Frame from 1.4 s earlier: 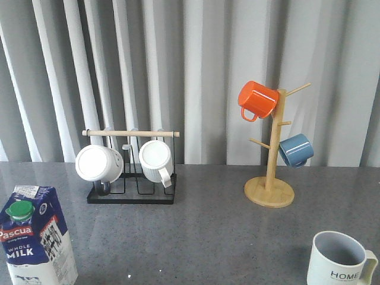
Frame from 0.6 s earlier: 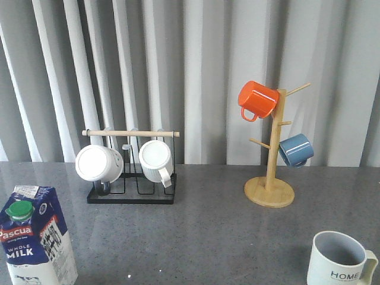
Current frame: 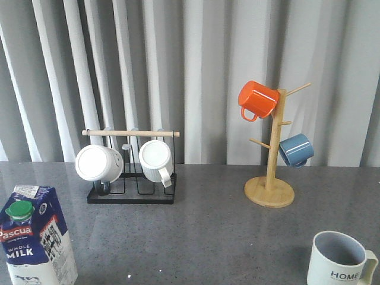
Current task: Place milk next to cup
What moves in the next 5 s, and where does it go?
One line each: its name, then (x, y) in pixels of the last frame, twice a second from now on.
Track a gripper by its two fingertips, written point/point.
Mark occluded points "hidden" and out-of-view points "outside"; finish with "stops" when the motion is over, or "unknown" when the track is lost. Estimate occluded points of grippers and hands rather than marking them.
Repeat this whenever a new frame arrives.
white HOME mug: (339, 265) (339, 265) (339, 265) (339, 265) (339, 265) (339, 265) (339, 265) (339, 265) (339, 265) (319, 258) (293, 248)
robot's left gripper: outside outside outside/(2, 231) stops
robot's right gripper: outside outside outside outside outside outside outside outside outside outside (379, 262)/outside

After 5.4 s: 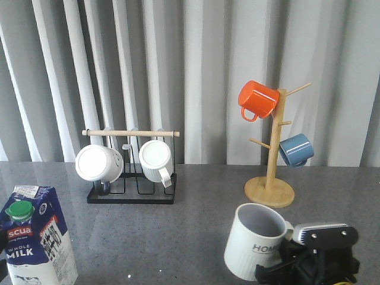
white HOME mug: (256, 242) (234, 261) (234, 261) (231, 261) stops
robot's left gripper: outside/(3, 231) outside/(3, 231) outside/(3, 231) outside/(3, 231) outside/(3, 231) outside/(3, 231) outside/(3, 231) outside/(3, 231) outside/(6, 225) outside/(26, 188) (17, 218)/(57, 215)
robot's right gripper: (300, 245)/(302, 245) (276, 269)/(278, 269) (275, 269)/(278, 268) (265, 263)/(281, 262) outside (360, 245)/(379, 239) outside stops

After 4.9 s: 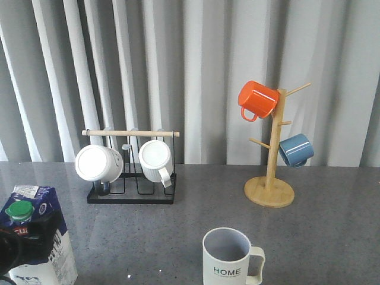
blue and white milk carton: (38, 240) (39, 239) (39, 237) (55, 218) (95, 214) (144, 228) (158, 237) (158, 237) (160, 237) stops
robot's left gripper: (14, 213)/(55, 210) (30, 221)/(52, 220) (30, 220)/(51, 219) (40, 201)/(62, 199) (88, 183)/(112, 181) (134, 210)/(156, 207) (147, 222)/(170, 219) (148, 222)/(170, 220) (149, 222)/(171, 220) (144, 218)/(175, 216) (147, 206)/(190, 206)

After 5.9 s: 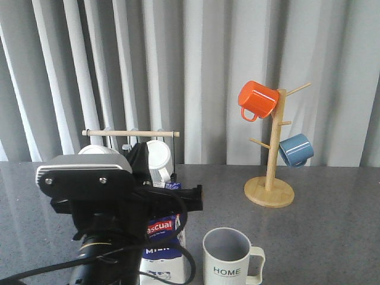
robot's left gripper: (142, 145)/(142, 145) (234, 99)/(234, 99) (214, 142)/(214, 142) outside outside stops

